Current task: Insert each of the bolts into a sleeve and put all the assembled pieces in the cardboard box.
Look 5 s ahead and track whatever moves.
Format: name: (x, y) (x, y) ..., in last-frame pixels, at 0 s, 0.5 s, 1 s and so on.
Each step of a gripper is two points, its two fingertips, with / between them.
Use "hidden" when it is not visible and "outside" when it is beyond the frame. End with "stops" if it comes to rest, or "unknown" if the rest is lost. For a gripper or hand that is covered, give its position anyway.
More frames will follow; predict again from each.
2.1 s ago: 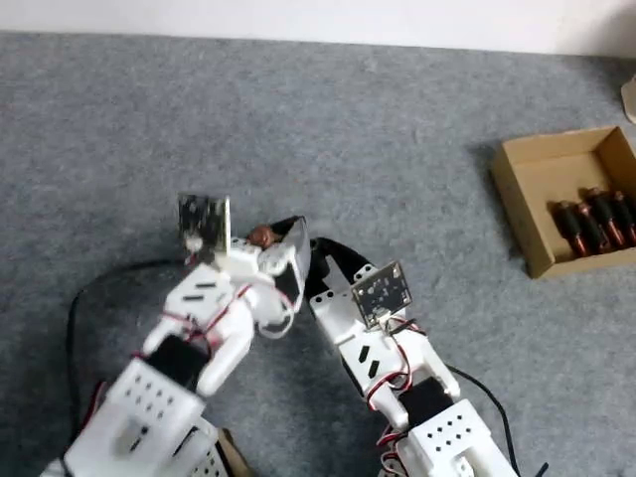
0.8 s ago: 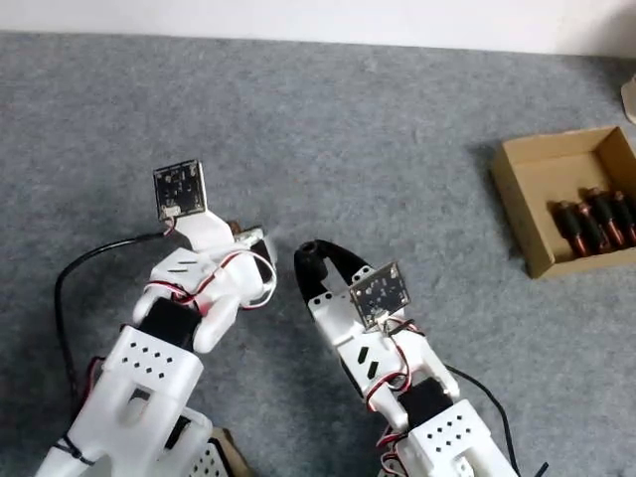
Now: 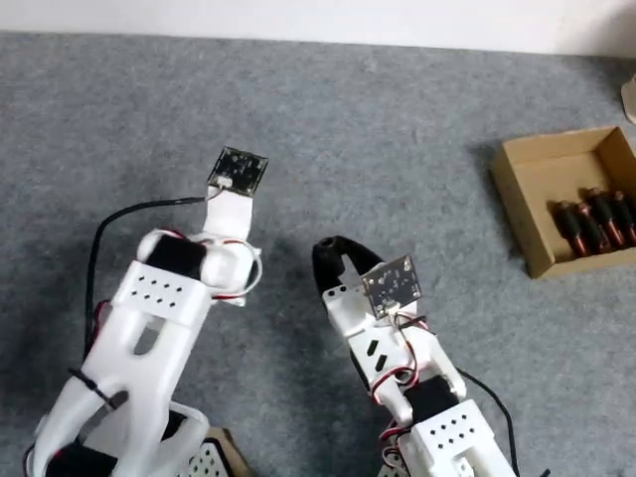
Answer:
copper bolt: hidden hidden hidden (236, 327) (237, 325) (240, 323) (238, 321) (236, 320) (237, 320) hidden (275, 250)
black sleeve: (332, 256) (333, 256) (336, 255) (339, 254) (340, 253) (340, 253) (342, 253) stops
left gripper: (225, 272)/(237, 277) (213, 309)/(224, 317) (219, 311)/(232, 320) (226, 314)/(240, 323) (228, 310)/(247, 323) (229, 306)/(253, 321) (228, 305)/(252, 319) (229, 305)/(248, 316) (240, 303)/(251, 310) (255, 286)/(266, 294) (274, 234)/(286, 238)
right gripper: (318, 248)/(338, 241) (319, 247)/(339, 240) (322, 246)/(342, 239) (325, 245)/(345, 238) (326, 244)/(346, 237) (326, 244)/(346, 237) (329, 243)/(348, 237) stops

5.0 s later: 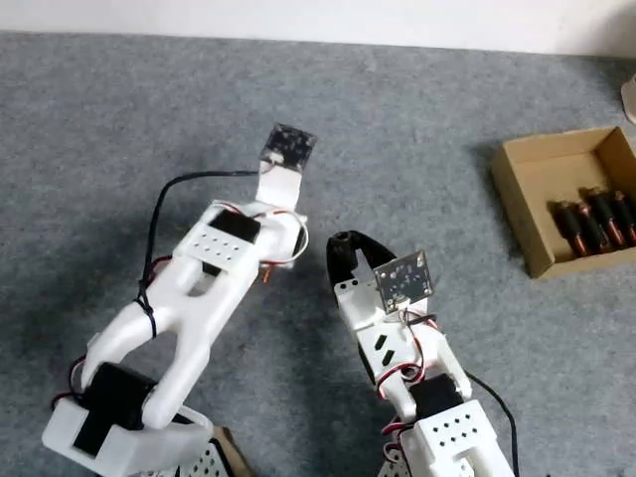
copper bolt: (275, 250) (292, 208) (292, 168) (301, 149) (311, 137) (322, 125) (324, 148) (329, 168) (333, 175) (330, 169) (322, 163)
black sleeve: (346, 251) (346, 249) (344, 241) (338, 234) (331, 227) (324, 221) (330, 219) (333, 218) hidden hidden (333, 219)
left gripper: (274, 234)/(286, 238) (287, 199)/(300, 202) (285, 157)/(299, 160) (293, 138)/(307, 141) (303, 126)/(319, 130) (314, 114)/(330, 118) (313, 132)/(330, 136) (318, 151)/(334, 156) (326, 162)/(342, 168) (322, 157)/(338, 162) (311, 150)/(327, 155)
right gripper: (332, 241)/(352, 236) (332, 239)/(352, 233) (332, 231)/(353, 225) (327, 224)/(347, 218) (320, 218)/(339, 211) (313, 212)/(332, 205) (319, 209)/(339, 202) stops

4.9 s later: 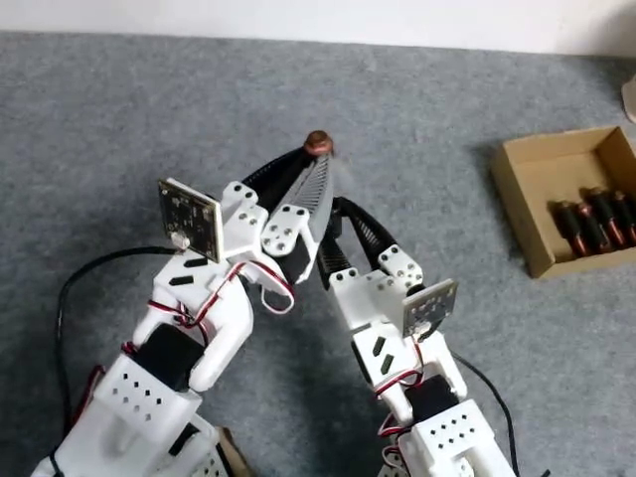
copper bolt: (322, 163) (324, 166) (327, 175) (337, 183) (348, 191) (361, 199) (377, 207) (400, 225) (429, 251) (455, 232) hidden
black sleeve: (333, 219) (333, 219) (333, 219) (341, 214) (349, 210) (361, 210) (377, 213) (400, 229) (428, 254) (454, 235) hidden
left gripper: (311, 150)/(327, 155) (314, 154)/(329, 159) (318, 163)/(333, 168) (329, 172)/(344, 176) (340, 180)/(354, 184) (332, 189)/(347, 192) (311, 197)/(326, 200) (288, 213)/(301, 216) (262, 234)/(274, 239) (257, 238)/(269, 243) (257, 238)/(269, 244)
right gripper: (323, 208)/(342, 201) (323, 208)/(342, 201) (323, 208)/(343, 201) (332, 205)/(352, 199) (341, 203)/(361, 198) (354, 202)/(375, 198) (369, 203)/(391, 199) (391, 218)/(414, 216) (418, 244)/(442, 243) (445, 224)/(469, 223) (480, 191)/(503, 190)

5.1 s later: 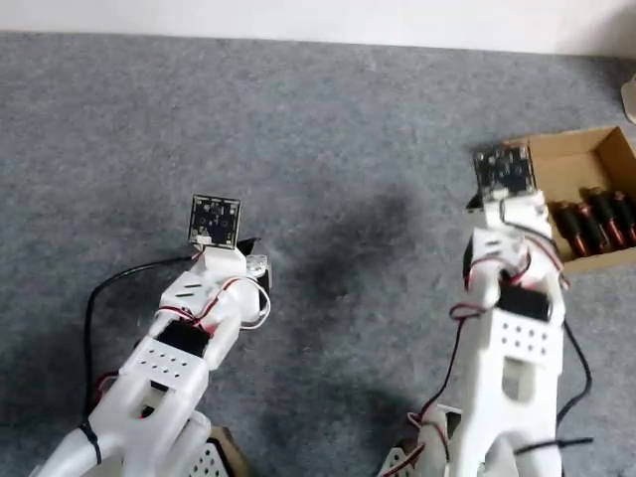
left gripper: (257, 238)/(269, 244) (258, 238)/(270, 245) (258, 238)/(270, 245) (258, 238)/(270, 245) (258, 238)/(270, 245) (257, 238)/(269, 244) (245, 237)/(257, 243) (211, 243)/(221, 245) (184, 259)/(194, 261) (160, 286)/(170, 288) (157, 307)/(167, 309)
right gripper: (487, 184)/(510, 184) (513, 182)/(535, 180) (533, 195)/(554, 191) (540, 206)/(560, 201) (539, 208)/(562, 202) (539, 207)/(572, 199) (542, 203)/(590, 193) (547, 187)/(601, 182) (532, 190)/(583, 190) (497, 230)/(537, 231) (466, 277)/(488, 278)

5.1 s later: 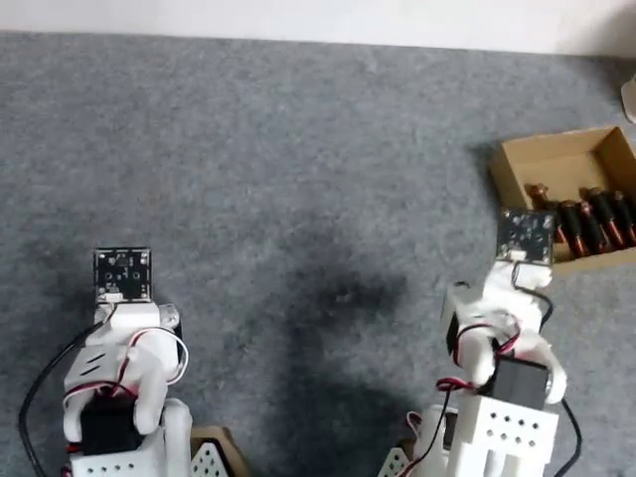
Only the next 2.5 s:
left gripper: (156, 311)/(166, 313) (162, 320)/(172, 322) (169, 333)/(178, 335) stops
right gripper: (460, 286)/(478, 287) (439, 299)/(447, 298) (422, 311)/(430, 309) (419, 325)/(427, 323) (417, 334)/(425, 333) (417, 334)/(425, 333)

